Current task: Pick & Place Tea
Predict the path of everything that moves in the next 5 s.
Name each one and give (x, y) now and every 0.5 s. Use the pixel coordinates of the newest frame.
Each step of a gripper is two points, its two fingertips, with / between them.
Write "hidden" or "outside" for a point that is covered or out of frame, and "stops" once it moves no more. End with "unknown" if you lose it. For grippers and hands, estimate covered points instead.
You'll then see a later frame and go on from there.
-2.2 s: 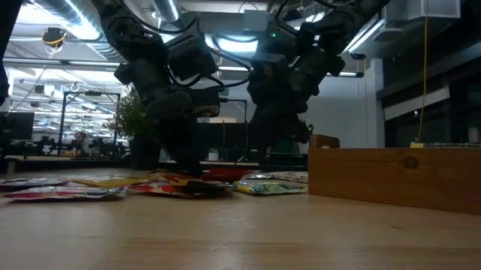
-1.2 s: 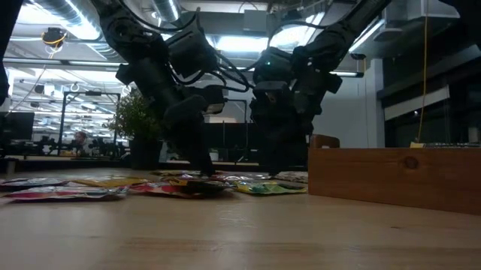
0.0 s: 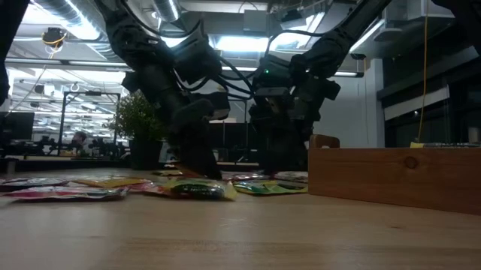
red strawberry tea packet: (234, 177) (249, 151) (281, 139) (324, 137) (367, 136) (370, 143) (373, 153) (376, 166) stops
robot's left gripper: (212, 187)/(212, 187) (197, 162)/(197, 162) (196, 160)/(196, 160) (195, 160)/(195, 160) (197, 158)/(197, 158) (197, 158)/(197, 158) (198, 158)/(198, 158) (201, 156)/(201, 156) (191, 152)/(191, 152) (181, 143)/(181, 143) (152, 148)/(152, 148)
robot's right gripper: (266, 175)/(266, 176) (267, 150)/(267, 150) (299, 80)/(299, 81) (363, 70)/(363, 71) (377, 115)/(378, 116) (371, 130)/(372, 131) (379, 123)/(382, 128) (316, 112)/(320, 119) (258, 74)/(258, 74) (237, 110)/(237, 111) (290, 124)/(290, 125)

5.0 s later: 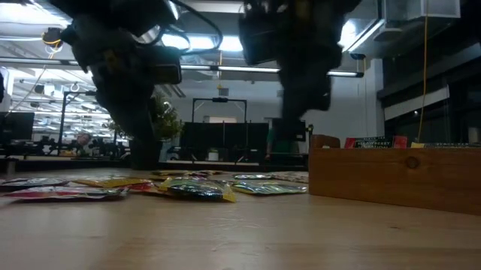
wooden tea box: (398, 178) (399, 178) (422, 176) (433, 175) stops
red strawberry tea packet: (183, 180) (183, 180) (183, 180) (183, 180) (183, 180) (183, 180) (185, 178) (183, 177) (181, 176) (179, 175) (175, 168)
yellow-green tea packet: (269, 188) (269, 188) (268, 188) (268, 188) (268, 188) (265, 187) (260, 184) (272, 188) stops
robot's left gripper: (152, 148)/(152, 148) (152, 147)/(152, 146) (152, 147)/(152, 147) (161, 148)/(161, 148) (176, 140)/(176, 139) (189, 146)/(189, 146) (186, 165)/(186, 165) (186, 166)/(188, 161) (183, 186)/(186, 174) (179, 172)/(180, 168) (175, 170)/(175, 169)
robot's right gripper: (290, 124)/(290, 125) (328, 154)/(328, 154) (365, 180)/(365, 179) (276, 142)/(276, 142) (238, 142)/(238, 142) (222, 148)/(222, 148) (223, 198)/(223, 198) (216, 200)/(217, 200) (212, 197)/(212, 197) (210, 197)/(211, 197) (198, 172)/(201, 174)

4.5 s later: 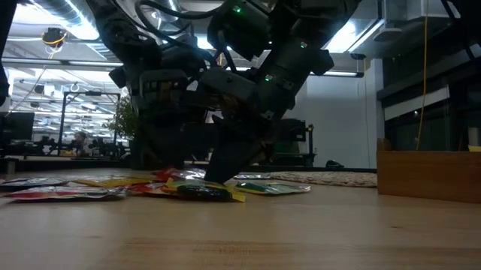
red strawberry tea packet: (179, 175) (175, 168) (173, 158) (180, 134) (194, 125) (199, 120) (201, 115) (199, 113) (215, 106) (300, 81) (382, 83)
robot's left gripper: (179, 172)/(180, 168) (175, 170)/(175, 169) (168, 135)/(168, 135) (178, 114)/(178, 114) (182, 108)/(182, 108) (188, 102)/(188, 102) (183, 103)/(183, 103) (189, 97)/(189, 97) (191, 96)/(190, 95) (190, 102)/(186, 96) (190, 102)/(186, 96)
robot's right gripper: (210, 197)/(211, 197) (198, 172)/(201, 174) (220, 101)/(224, 107) (208, 90)/(213, 97) (208, 92)/(213, 98) (208, 92)/(213, 98) (208, 92)/(213, 98) (209, 92)/(213, 98) (220, 96)/(220, 96) (310, 59)/(310, 59) (406, 61)/(406, 61)

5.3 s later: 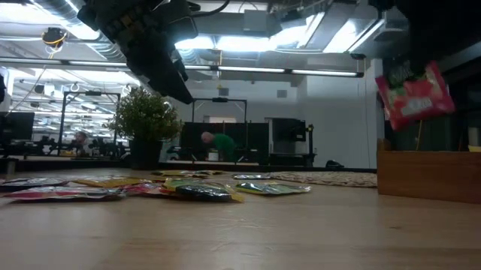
red strawberry tea packet: (415, 94) (421, 151) (428, 159) (429, 162) (431, 165) stops
robot's left gripper: (190, 102)/(185, 96) (190, 102)/(185, 96) (190, 102)/(186, 96) (188, 101)/(184, 94) (169, 103)/(164, 95) (201, 91)/(199, 85) (231, 99)/(231, 94) (230, 124)/(229, 122) (248, 153)/(248, 153) (239, 194)/(239, 194) (236, 200)/(236, 200)
robot's right gripper: (418, 76)/(418, 76) (427, 132)/(427, 132) (427, 135)/(431, 135) (384, 118)/(392, 122) (295, 86)/(298, 92) (279, 134)/(279, 135) (284, 130)/(284, 131) (297, 146)/(297, 146) (308, 148)/(312, 152) (310, 150)/(317, 156) (316, 157)/(325, 162)

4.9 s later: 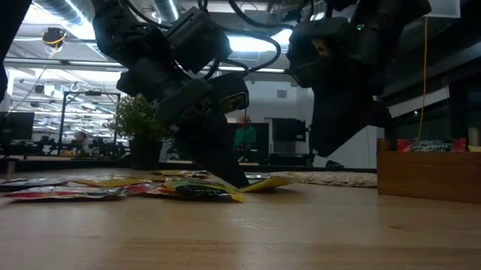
yellow-green tea packet: (271, 183) (271, 183) (271, 183) (271, 183) (274, 184) (276, 185) (279, 187) (288, 175) (324, 108) (387, 63) (425, 92)
robot's left gripper: (236, 199)/(236, 199) (236, 200)/(236, 200) (236, 201)/(236, 201) (240, 197)/(240, 197) (246, 193)/(246, 193) (246, 193)/(246, 193) (244, 194)/(244, 193) (225, 162)/(222, 156) (212, 142)/(209, 137) (210, 149)/(207, 146) (211, 148)/(208, 146)
robot's right gripper: (312, 152)/(320, 159) (312, 162)/(321, 169) (308, 165)/(318, 173) (305, 167)/(318, 178) (302, 167)/(315, 179) (305, 185)/(314, 194) (304, 190)/(305, 190) (298, 173)/(299, 173) (295, 83)/(295, 83) (425, 20)/(425, 20) outside

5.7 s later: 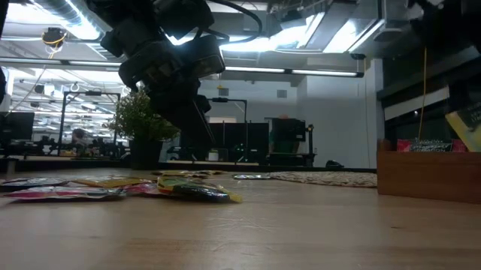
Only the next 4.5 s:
robot's left gripper: (212, 147)/(209, 145) (216, 144)/(213, 142) (217, 144)/(214, 141) (213, 145)/(210, 142) (204, 142)/(201, 137) (184, 83)/(180, 75) (181, 74)/(177, 66) (171, 127)/(168, 125) (164, 154)/(164, 154) (161, 207)/(160, 207)
robot's right gripper: outside outside outside (426, 95)/(435, 102) (336, 54)/(342, 66) (282, 71)/(285, 76) (255, 92)/(255, 93) (254, 115)/(257, 122) (251, 108)/(258, 125) (257, 104)/(265, 124)

